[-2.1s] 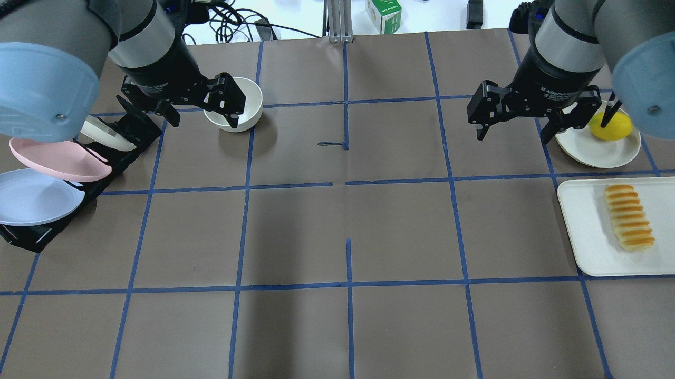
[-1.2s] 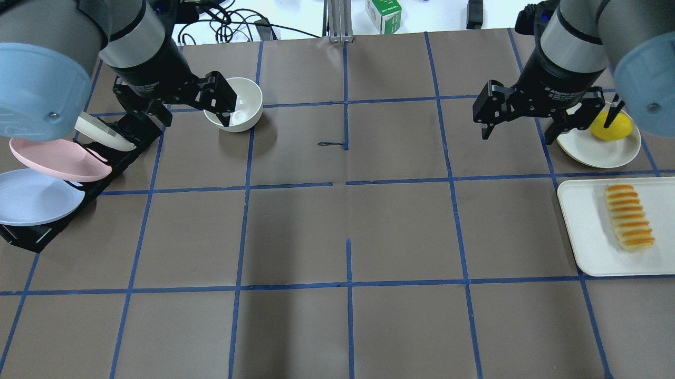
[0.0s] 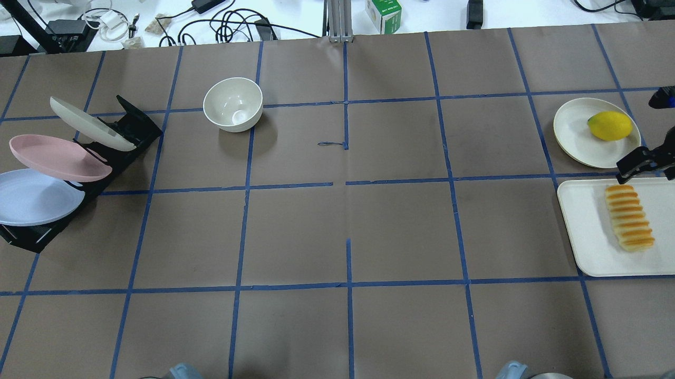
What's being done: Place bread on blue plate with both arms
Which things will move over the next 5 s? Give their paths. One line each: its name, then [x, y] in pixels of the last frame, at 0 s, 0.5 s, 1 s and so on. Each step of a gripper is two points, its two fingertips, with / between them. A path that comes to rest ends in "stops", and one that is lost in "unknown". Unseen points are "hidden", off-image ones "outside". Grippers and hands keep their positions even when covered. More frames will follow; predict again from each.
striped bread loaf: [630, 217] [630, 217] [630, 217] [631, 218] [634, 199] [632, 178] [615, 154] [588, 149] [543, 146] [494, 148] [450, 157]
blue plate: [32, 197] [32, 197] [32, 197] [32, 197] [27, 195] [19, 196] [4, 205] [19, 220] [101, 198] [207, 166] [305, 159]
robot's left gripper: outside outside outside outside outside outside outside outside [42, 218]/[42, 218] [161, 177]/[161, 177] [263, 176]/[263, 176]
robot's right gripper: [620, 180]/[665, 176] [617, 203]/[656, 200] [612, 217]/[650, 216] [619, 221]/[635, 222] [632, 210]/[640, 210] [629, 178]/[635, 178] [609, 155]/[615, 155] [585, 152]/[591, 152] [538, 148]/[544, 148] [488, 147]/[494, 148] [445, 154]/[451, 154]

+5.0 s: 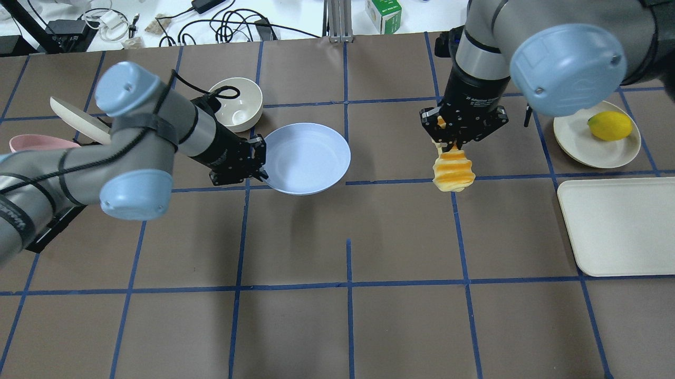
striped bread loaf: [450, 157] [422, 163] [393, 169] [375, 176] [361, 183] [346, 191] [342, 187] [351, 180] [358, 176] stops
blue plate: [305, 159] [322, 170] [340, 181] stops
robot's left gripper: [262, 175]/[262, 175] [299, 188]/[299, 188] [302, 197]/[306, 195] [276, 187]/[308, 168] [227, 150]/[271, 139] [193, 128]/[244, 126] [194, 118]/[245, 119] [192, 119]/[242, 121] [191, 120]/[241, 122] [184, 116]/[236, 117] [171, 117]/[225, 116]
robot's right gripper: [446, 154]/[452, 153] [405, 162]/[411, 162] [387, 163]/[392, 163] [375, 158]/[379, 158] [359, 169]/[364, 169] [343, 182]/[347, 181] [335, 178]/[342, 177] [325, 170]/[357, 167] [343, 148]/[385, 147] [406, 136]/[453, 137] [456, 141]/[512, 140]

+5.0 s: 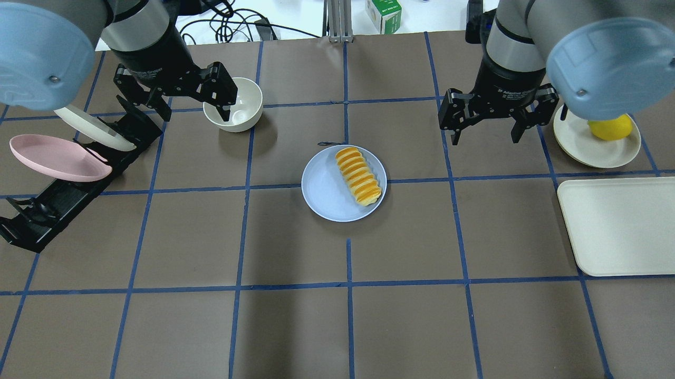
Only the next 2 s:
robot's right gripper: [456, 141]/[511, 140] [494, 138]/[552, 139] [487, 132]/[545, 137] [484, 134]/[543, 138] [480, 136]/[538, 139]

